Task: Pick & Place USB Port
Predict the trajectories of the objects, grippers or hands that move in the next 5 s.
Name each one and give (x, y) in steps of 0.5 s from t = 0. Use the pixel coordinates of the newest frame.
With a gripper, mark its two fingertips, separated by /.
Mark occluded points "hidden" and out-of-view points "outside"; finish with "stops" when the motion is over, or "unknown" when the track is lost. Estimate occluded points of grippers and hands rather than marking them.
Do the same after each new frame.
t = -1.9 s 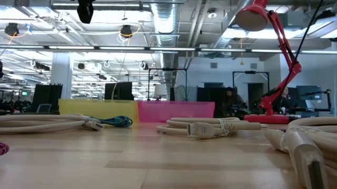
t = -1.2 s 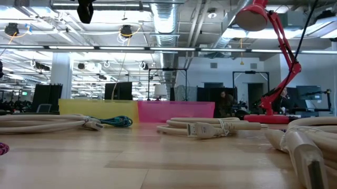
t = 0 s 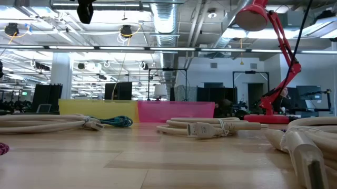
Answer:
large coiled white cable: (313, 149) (313, 149) (319, 149) (318, 100) (318, 52) (317, 11) (302, 7) (260, 7) (218, 8) (190, 12) (166, 31)
robot's right gripper: outside outside outside outside outside outside outside (245, 11)/(245, 11) (211, 18)/(211, 19) (194, 19)/(194, 19) (174, 40)/(174, 40)

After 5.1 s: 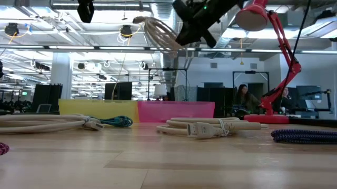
large coiled white cable: (161, 36) (164, 45) (166, 64) (167, 84) (171, 88) (175, 91) (174, 95) hidden hidden hidden hidden
robot's right gripper: (174, 45)/(174, 45) (176, 52)/(176, 52) (182, 61)/(182, 61) (180, 87)/(180, 87) (189, 95)/(189, 95) (188, 95)/(188, 95) (185, 94)/(186, 94) (178, 89)/(181, 90) (173, 42)/(175, 45) (194, 11)/(195, 16) (237, 3)/(236, 10)

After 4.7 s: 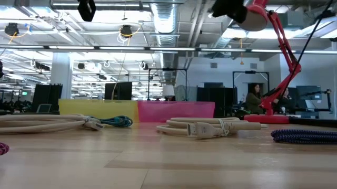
dark blue braided cable: (308, 136) (308, 136) (308, 136) (308, 136) (308, 136) (308, 136) (308, 136) (308, 136) (308, 136) (308, 136) (289, 98)
robot's right gripper: (212, 10)/(212, 15) (259, 1)/(257, 8) outside/(306, 2) outside outside outside outside outside outside outside (335, 103)/(335, 103)

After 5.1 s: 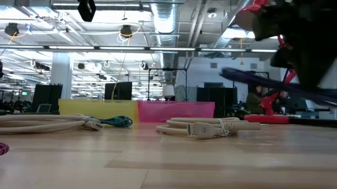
dark blue braided cable: (284, 88) (223, 48) (187, 20) (157, 11) (139, 9) (134, 9) (133, 8) (123, 15) (103, 33) (93, 47) (88, 62)
robot's left gripper: outside outside outside outside outside outside outside outside (98, 16)/(98, 15) (91, 28)/(92, 27) (90, 43)/(90, 43)
robot's right gripper: (309, 92)/(308, 92) (234, 54)/(234, 54) (187, 18)/(187, 18) (157, 15)/(157, 15) (133, 11)/(133, 11) (134, 12)/(134, 12) (132, 7)/(134, 11) (163, 5)/(166, 12) outside outside outside

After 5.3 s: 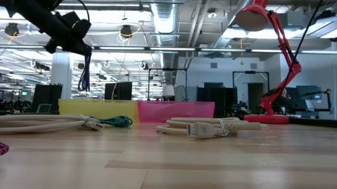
dark blue braided cable: (85, 70) (88, 88) (88, 101) hidden hidden hidden hidden hidden hidden hidden hidden
robot's left gripper: (90, 56)/(90, 55) (94, 72)/(95, 72) (93, 90)/(94, 90) (92, 91)/(95, 91) (97, 90)/(102, 88) (110, 74)/(110, 73) (108, 37)/(108, 37) (108, 19)/(108, 19) (107, 6)/(107, 6) outside outside
robot's right gripper: outside outside (252, 0)/(252, 0) (252, 0)/(252, 0) (252, 0)/(252, 0) outside outside outside outside outside (251, 3)/(252, 5)

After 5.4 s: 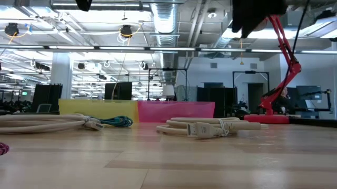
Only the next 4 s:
coiled white USB cable: (210, 128) (210, 128) (209, 127) (208, 127) (233, 125) (217, 93) (191, 54) (179, 52) (173, 78)
robot's right gripper: (235, 35)/(241, 40) (219, 80)/(229, 83) (215, 108)/(223, 108) (224, 130)/(230, 130) (231, 133)/(231, 133) (223, 87)/(223, 87) (193, 40)/(193, 40) (187, 51)/(187, 51) (180, 79)/(180, 79)

